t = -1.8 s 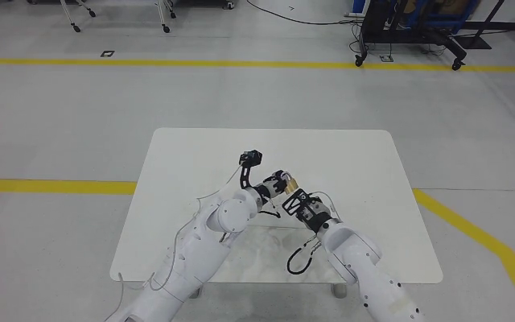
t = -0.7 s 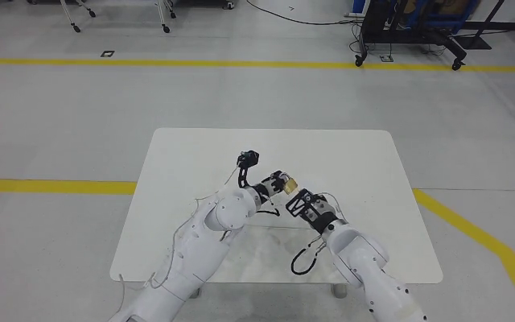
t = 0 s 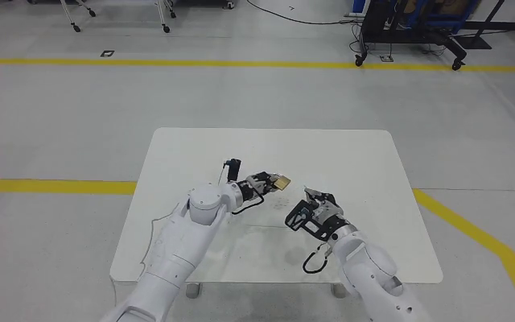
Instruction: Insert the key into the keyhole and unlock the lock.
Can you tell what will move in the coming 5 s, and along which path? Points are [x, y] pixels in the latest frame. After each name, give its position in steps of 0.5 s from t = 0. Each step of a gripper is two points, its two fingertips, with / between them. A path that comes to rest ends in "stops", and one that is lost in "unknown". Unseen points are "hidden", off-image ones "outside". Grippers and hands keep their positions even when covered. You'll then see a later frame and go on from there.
small silver key: [305, 188] [296, 190] [293, 191] [292, 192] [293, 192] [294, 191] [293, 188] [292, 184] stops
robot's right gripper: [307, 189]/[307, 189] [295, 190]/[295, 190] [294, 192]/[294, 191] [293, 191]/[293, 191] [293, 192]/[293, 191] [292, 191]/[292, 191] [295, 203]/[296, 178] [304, 209]/[332, 175] [300, 186]/[300, 185] [303, 185]/[303, 184] [301, 193]/[301, 192]

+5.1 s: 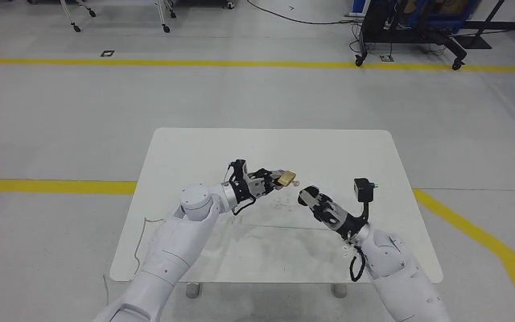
small silver key: [295, 183] [286, 189] [286, 189] [285, 186] [284, 187] [286, 189] [286, 189] [287, 189] [289, 188] [291, 188] [286, 193]
robot's right gripper: [300, 191]/[300, 191] [289, 194]/[289, 194] [285, 191]/[285, 191] [288, 187]/[288, 187] [299, 198]/[301, 179] [287, 215]/[308, 174] [285, 196]/[293, 181] [284, 193]/[287, 187] [288, 191]/[289, 191] [291, 190]/[292, 189] [302, 196]/[323, 174]

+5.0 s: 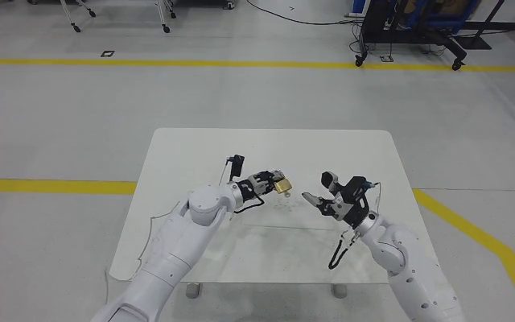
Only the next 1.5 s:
brass padlock: [282, 183] [286, 198] [283, 204] [282, 205]
small silver key: [286, 193] [291, 208] [285, 213] [282, 216]
robot's left gripper: [284, 174]/[284, 174] [286, 192]/[287, 191] [276, 196]/[289, 167] [245, 174]/[276, 165]
robot's right gripper: [302, 196]/[323, 174] [318, 191]/[348, 168] [318, 191]/[348, 168] [361, 156]/[396, 143]

